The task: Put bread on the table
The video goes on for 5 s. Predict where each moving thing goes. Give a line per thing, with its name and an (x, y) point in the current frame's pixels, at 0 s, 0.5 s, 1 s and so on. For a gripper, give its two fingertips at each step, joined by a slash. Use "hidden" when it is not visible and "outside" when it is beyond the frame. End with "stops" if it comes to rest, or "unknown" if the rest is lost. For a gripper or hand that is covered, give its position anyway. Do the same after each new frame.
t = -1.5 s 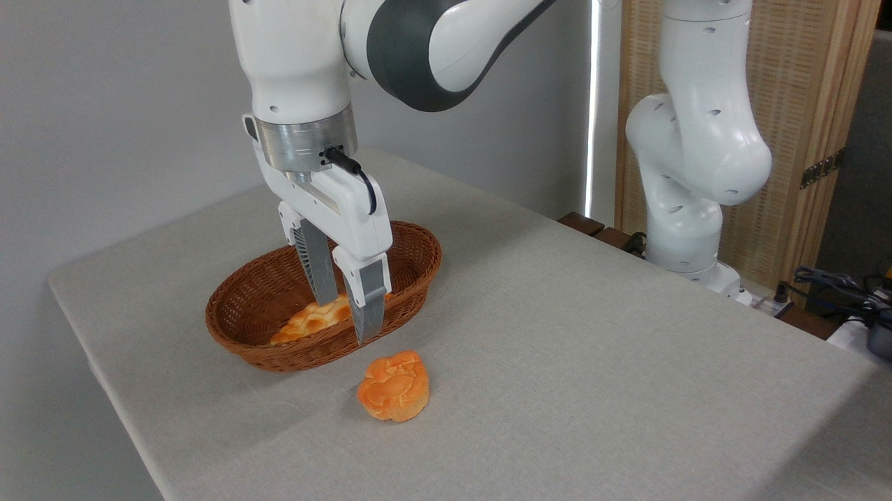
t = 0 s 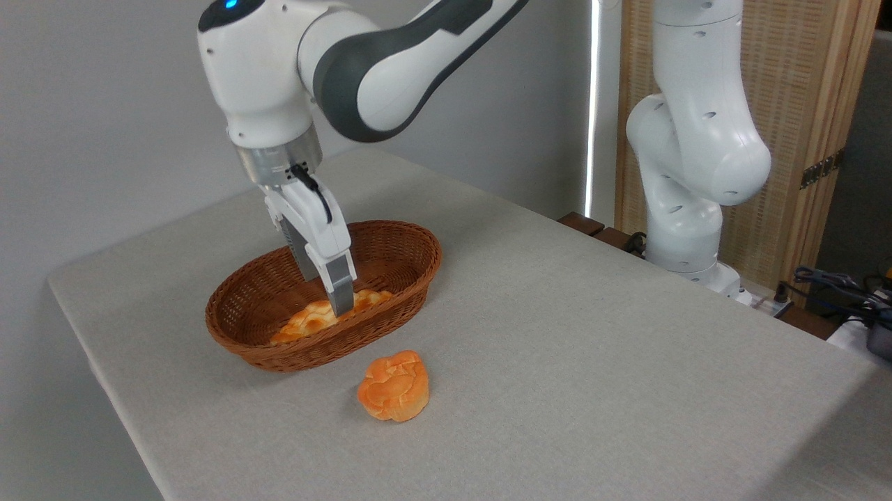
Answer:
long braided bread: (332, 320) (332, 320) (330, 320) (327, 319) (324, 316) (322, 304) (321, 288) (330, 280) (378, 307) (425, 334) (427, 348)
robot gripper: (344, 316)/(309, 281) (349, 326)/(316, 294) (345, 331)/(314, 299) (341, 328)/(314, 300) (335, 323)/(315, 302) (331, 309)/(315, 292) (330, 290)/(313, 274) (339, 281)/(320, 264) (389, 307)/(365, 289) (439, 333)/(410, 315) (451, 345)/(400, 318)

